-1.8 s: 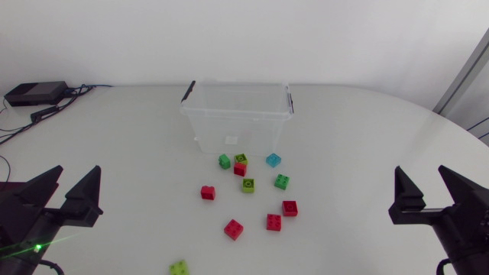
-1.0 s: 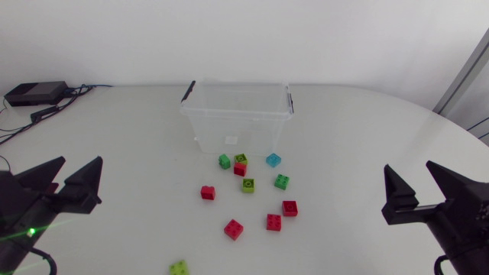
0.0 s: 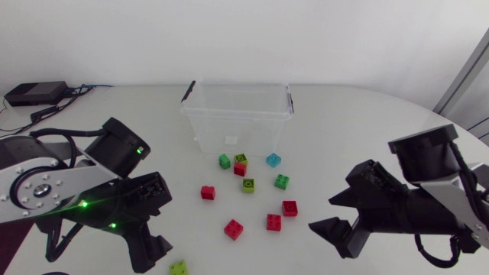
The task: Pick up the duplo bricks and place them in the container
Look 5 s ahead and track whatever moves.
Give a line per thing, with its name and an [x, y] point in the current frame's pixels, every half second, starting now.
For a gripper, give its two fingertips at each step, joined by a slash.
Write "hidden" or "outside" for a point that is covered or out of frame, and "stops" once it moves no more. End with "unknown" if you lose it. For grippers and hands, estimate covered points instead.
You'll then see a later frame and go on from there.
lime duplo brick: [179, 269] [179, 269] [181, 264] [175, 248] [163, 230] [160, 229] [162, 214] [180, 161] [199, 108] [221, 116] [233, 136]
orange duplo brick: hidden hidden hidden hidden hidden hidden hidden hidden [276, 135] [269, 114] [263, 108]
robot's left gripper: [158, 217]/[170, 255] [166, 253]/outside [175, 260]/outside [172, 253]/[174, 266] [160, 232]/[163, 244] [158, 232]/[161, 244] [160, 219]/[163, 230] [182, 144]/[188, 152] [200, 103]/[207, 108] [201, 90]/[218, 99] [185, 123]/[203, 143]
robot's right gripper: [308, 232]/[330, 206] outside/[298, 240] outside/[276, 263] outside outside outside outside [274, 244]/[279, 230] [274, 167]/[281, 159] [264, 119]/[272, 113] [260, 108]/[267, 104]

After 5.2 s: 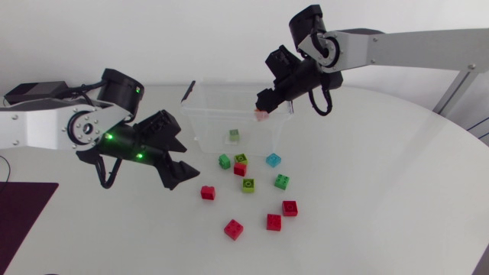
orange duplo brick: [261, 115] [247, 140] [247, 140] [247, 140] [247, 140] [247, 140] [247, 140] [247, 140] [247, 140] [247, 139] hidden
red duplo brick: [208, 192] [208, 192] [208, 193] [210, 173] [215, 121] [218, 98] [224, 142] [221, 143] [218, 144] hidden hidden
red duplo brick: [290, 208] [290, 208] [290, 208] [290, 208] [290, 208] [288, 211] [286, 169] [275, 131] [264, 92] [241, 146] hidden
robot's left gripper: [186, 153]/[199, 179] [204, 181]/[207, 210] [212, 188]/[213, 206] [211, 177]/[212, 184] [218, 121]/[221, 128] [219, 97]/[224, 102] [213, 90]/[229, 104] [211, 133]/[226, 157] [224, 184]/[233, 216] [226, 219]/[234, 250] [227, 216]/[245, 240]
robot's right gripper: [256, 111]/[270, 102] [266, 116]/[288, 101] [280, 206]/[293, 179] [285, 230]/[289, 200] [291, 231]/[293, 205] [289, 221]/[290, 211] [287, 184]/[289, 174] [282, 115]/[288, 108] [261, 102]/[268, 96] [262, 115]/[281, 97] [277, 152]/[297, 131]

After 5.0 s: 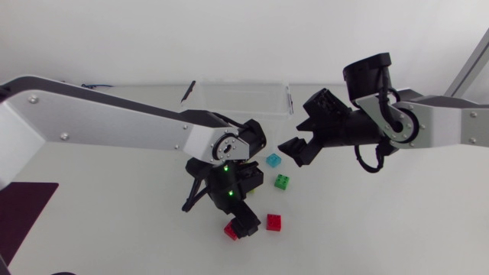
red duplo brick: [233, 230] [232, 229] [236, 199] [239, 134] [232, 106] [231, 147] [234, 208] hidden hidden hidden hidden
red duplo brick: [274, 222] [274, 222] [274, 222] [274, 222] [274, 222] [280, 198] [283, 157] [270, 147] [257, 137] [249, 131] [249, 131]
robot's left gripper: [227, 216]/[245, 240] [225, 227]/[235, 240] [228, 215]/[236, 225] [235, 122]/[244, 130] [228, 110]/[236, 116] [223, 105]/[241, 117] [213, 117]/[232, 138] [222, 155]/[233, 185] [237, 211]/[235, 255] [242, 258]/outside outside
robot's right gripper: [277, 152]/[297, 131] [294, 186]/[311, 158] [288, 243]/[294, 207] [276, 240]/[279, 207] [271, 235]/[270, 213] [281, 227]/[281, 215] [285, 142]/[288, 133] [275, 99]/[280, 91] [264, 107]/[277, 94] [298, 115]/[315, 97] [316, 148]/[331, 130]

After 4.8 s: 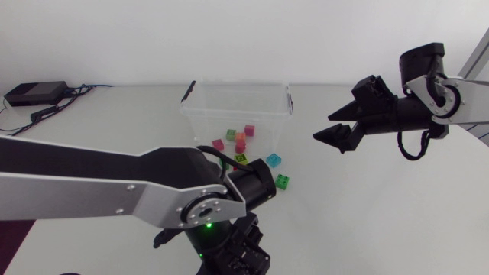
red duplo brick: hidden hidden hidden hidden [253, 207] [243, 140] [234, 101] [230, 142] [230, 142] [230, 142] hidden
green duplo brick: [282, 182] [282, 182] [282, 182] hidden hidden hidden [288, 175] [290, 127] [277, 89] [266, 103] [270, 133]
robot's left gripper: [246, 270]/outside outside outside outside [259, 197]/[256, 211] [251, 101]/[255, 111] [232, 84]/[238, 91] [212, 80]/[232, 99] [208, 119]/[224, 145] [229, 162]/[235, 195] [244, 178]/[244, 207]
robot's right gripper: [311, 140]/[327, 121] [319, 148]/[335, 130] [312, 182]/[325, 163] [293, 203]/[303, 180] [278, 192]/[287, 172] [276, 191]/[281, 180] [284, 186]/[287, 178] [284, 133]/[289, 126] [271, 93]/[277, 88] [256, 96]/[269, 87] [276, 122]/[294, 107]

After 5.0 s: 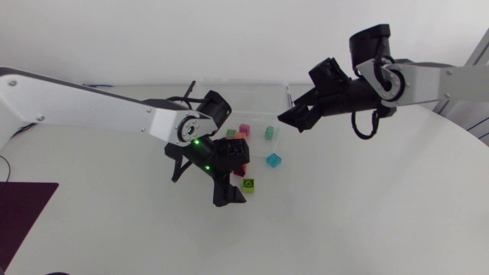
lime duplo brick: [248, 185] [248, 185] [248, 187] [246, 192] [246, 156] [237, 94] [233, 84] [229, 123] [225, 137] stops
light blue duplo brick: [274, 160] [274, 160] [274, 160] [274, 160] [274, 160] hidden [271, 163] [290, 141] [283, 101] [269, 110] [254, 131]
robot's left gripper: [244, 178]/[244, 207] [250, 180]/[249, 206] [251, 181]/[249, 202] [246, 192]/[246, 200] [248, 162]/[249, 172] [236, 94]/[241, 102] [229, 85]/[235, 90] [221, 85]/[236, 99] [197, 95]/[215, 118] [200, 140]/[211, 166] [211, 159]/[220, 182]
robot's right gripper: [276, 122]/[294, 107] [291, 156]/[308, 140] [292, 172]/[307, 153] [292, 176]/[307, 157] [276, 187]/[291, 169] [266, 166]/[282, 153] [266, 170]/[276, 162] [287, 151]/[294, 146] [280, 111]/[288, 106] [261, 102]/[269, 98] [252, 108]/[270, 98]

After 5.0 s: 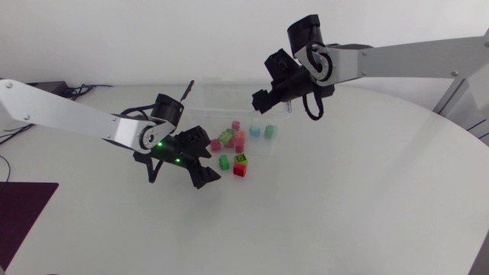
clear plastic container: [236, 116] [241, 116] [246, 115] [246, 115] [246, 115] [246, 115] [247, 115] [249, 114] stops
lime duplo brick: [230, 134] [235, 135] [241, 135] [241, 135] [241, 135] [241, 135] [241, 135] hidden hidden hidden [244, 134]
orange duplo brick: [240, 137] [246, 138] [251, 140] [251, 140] [251, 140] hidden hidden hidden hidden hidden [254, 137]
red duplo brick: [215, 144] [217, 142] [219, 139] [219, 139] [219, 139] [219, 139] [219, 139] stops
red duplo brick: [240, 146] [243, 146] [247, 146] [247, 146] [247, 146] [247, 146] [247, 146] hidden hidden hidden [252, 144]
red duplo brick: [229, 141] [233, 142] [238, 142] [238, 142] [238, 142] [238, 142] [238, 142] [239, 142] hidden hidden [242, 141]
red duplo brick: [236, 126] [241, 127] [247, 128] stops
green duplo brick: [269, 131] [273, 136] [277, 141] [277, 141] hidden hidden hidden hidden hidden hidden [283, 137]
light blue duplo brick: [254, 131] [261, 136] [267, 140] [267, 140] [267, 140] hidden hidden hidden hidden hidden [270, 136]
green duplo brick: [224, 162] [224, 162] [224, 162] [224, 162] [220, 162] [213, 128] [212, 87] [223, 88] [234, 118] [236, 125] [235, 125]
red duplo brick: [240, 170] [240, 170] [240, 170] [240, 170] [240, 170] [240, 170] [240, 170] [239, 170] [238, 170] [251, 133] [267, 100]
robot's left gripper: [211, 159]/[220, 182] [218, 155]/[226, 176] [219, 154]/[227, 175] [219, 153]/[228, 174] [229, 165]/[231, 172] [210, 131]/[214, 139] [218, 82]/[223, 89] [225, 81]/[231, 86] [223, 86]/[236, 98] [200, 90]/[216, 108] [214, 149]/[226, 172]
robot's right gripper: [252, 108]/[270, 98] [255, 140]/[275, 126] [255, 126]/[275, 112] [256, 114]/[278, 95] [257, 178]/[274, 153] [249, 193]/[262, 173] [236, 181]/[248, 164] [236, 181]/[247, 165] [239, 178]/[244, 172] [245, 155]/[249, 149] [266, 97]/[272, 92]

